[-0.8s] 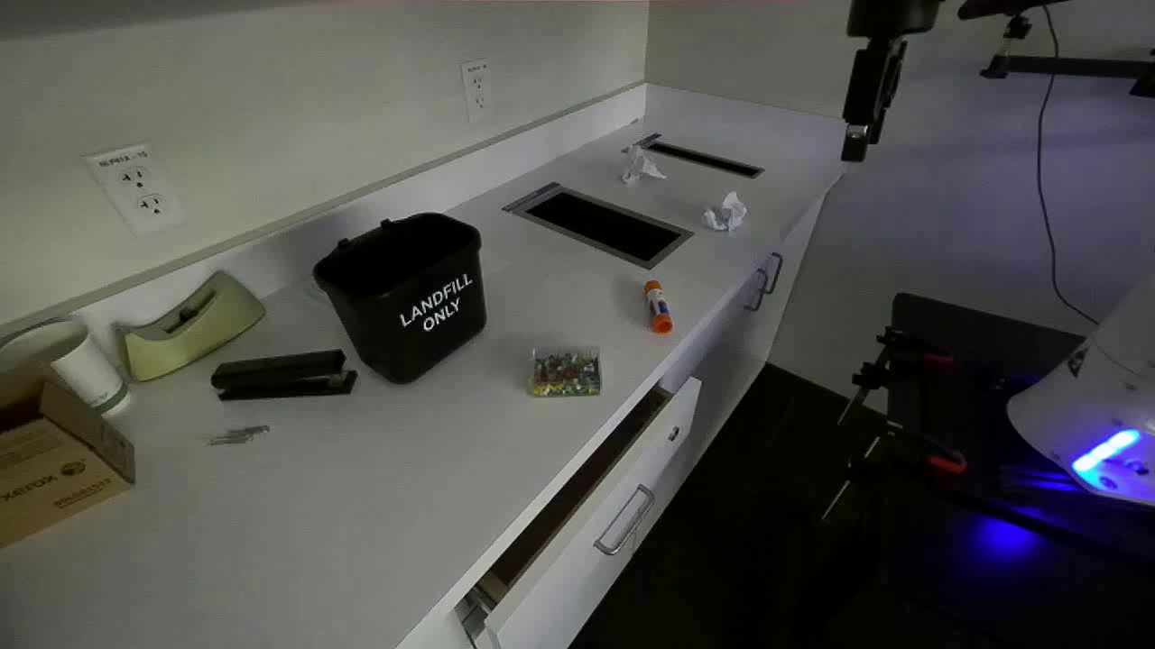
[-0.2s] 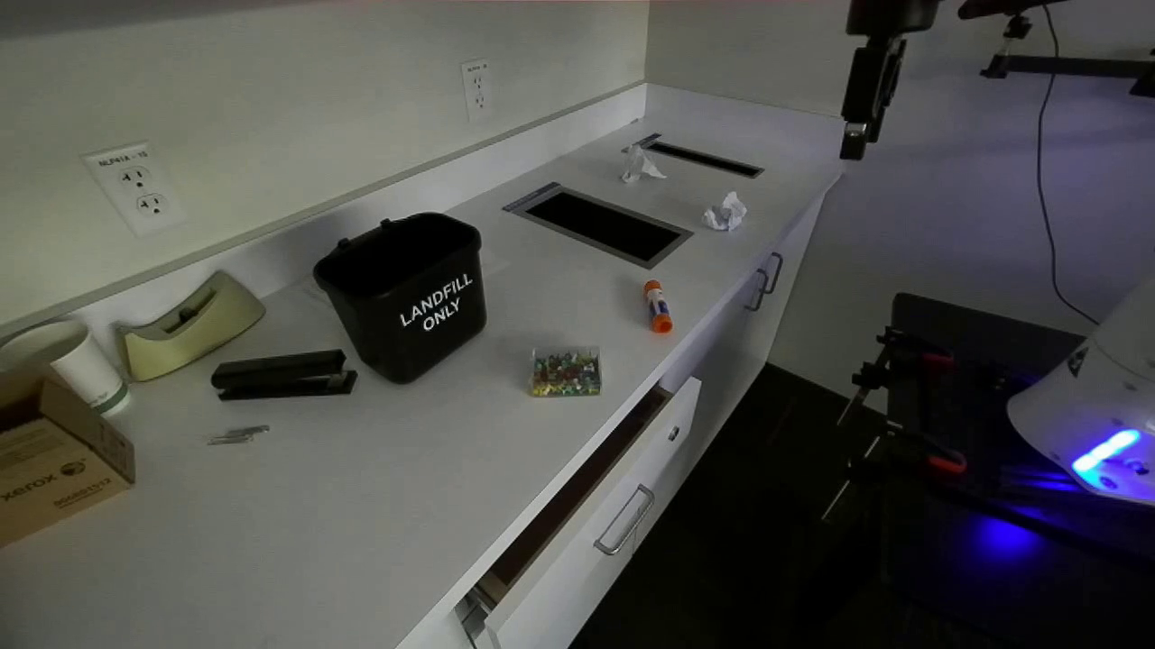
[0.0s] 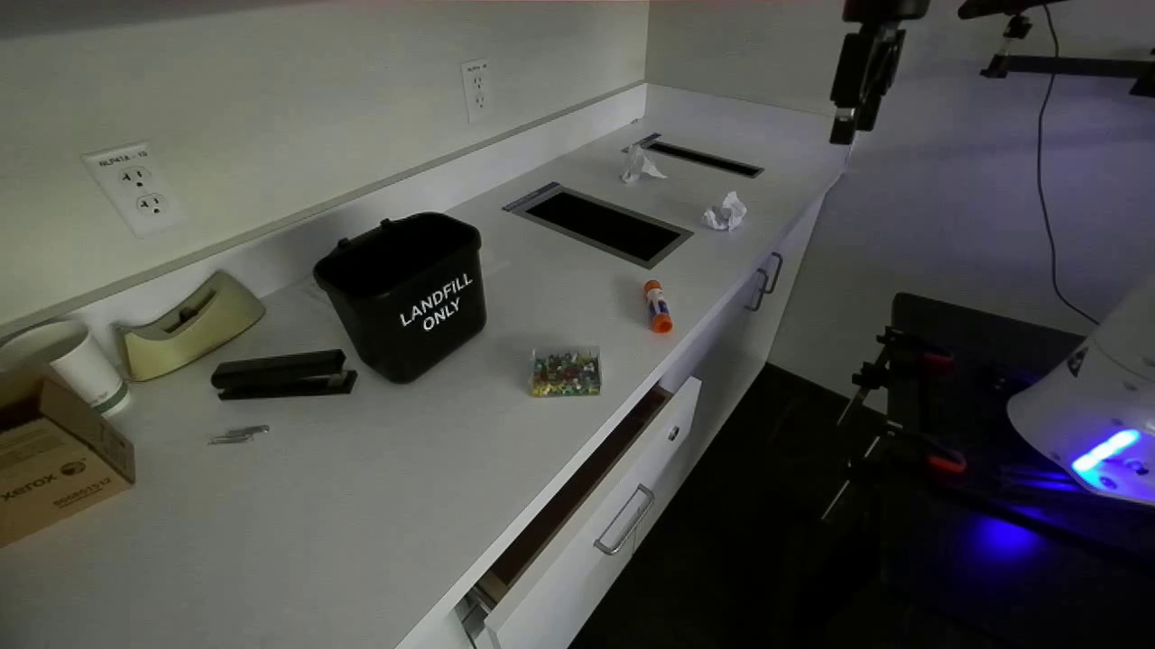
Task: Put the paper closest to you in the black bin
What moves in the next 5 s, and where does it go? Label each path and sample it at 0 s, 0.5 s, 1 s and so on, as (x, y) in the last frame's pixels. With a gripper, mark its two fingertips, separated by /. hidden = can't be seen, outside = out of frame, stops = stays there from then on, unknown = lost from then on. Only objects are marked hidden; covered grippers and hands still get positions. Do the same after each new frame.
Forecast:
crumpled white paper: (725, 213) (725, 213) (725, 213) (725, 213) (725, 213) (725, 213) (722, 213) (717, 204) (727, 167) (717, 147) (680, 159)
gripper: (859, 130)/(839, 142) (825, 117)/(783, 118) (778, 153)/(730, 148) (761, 180)/(715, 171) (759, 198)/(715, 190) (740, 210)/(713, 206) (723, 208)/(722, 207) (721, 200)/(721, 200) (733, 156)/(731, 156) (723, 133)/(722, 133) (674, 147)/(674, 147)

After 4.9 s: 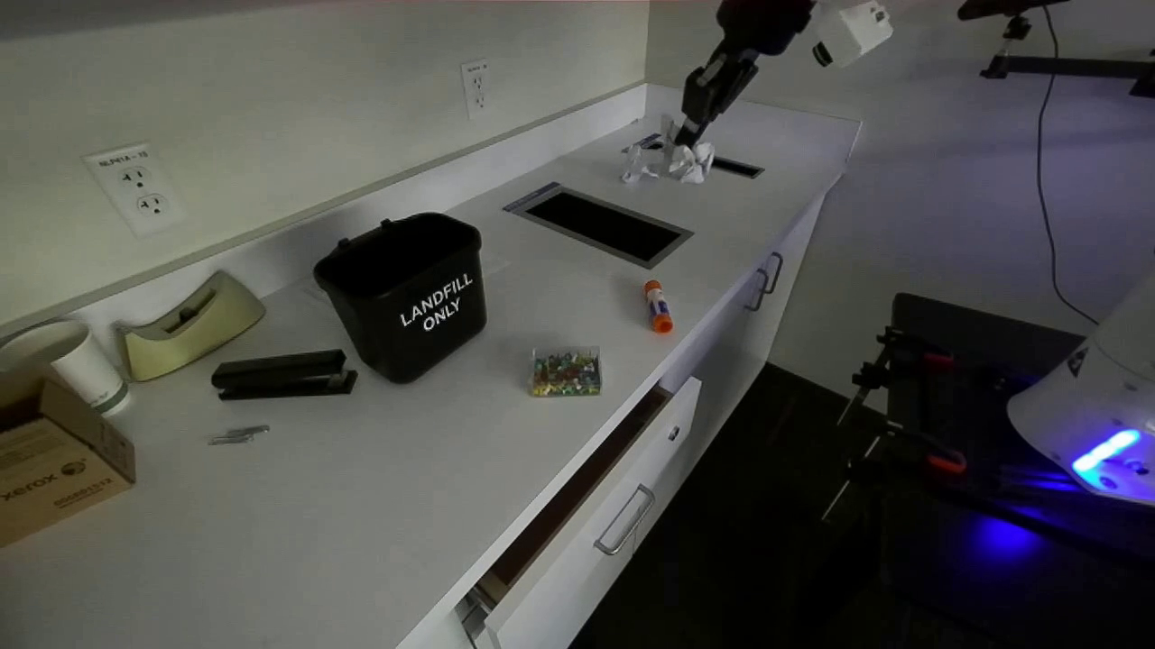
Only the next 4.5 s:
crumpled white paper: (684, 157) (656, 173) (609, 184) (509, 185) (422, 207) (387, 241) hidden hidden hidden hidden
gripper: (682, 144)/(681, 144) (646, 176)/(645, 176) (618, 167)/(618, 168) (512, 164)/(511, 165) (426, 194)/(425, 195) (386, 220)/(386, 221) (379, 216)/(366, 234) (393, 163)/(356, 202) (459, 111)/(415, 146) (552, 93)/(516, 121)

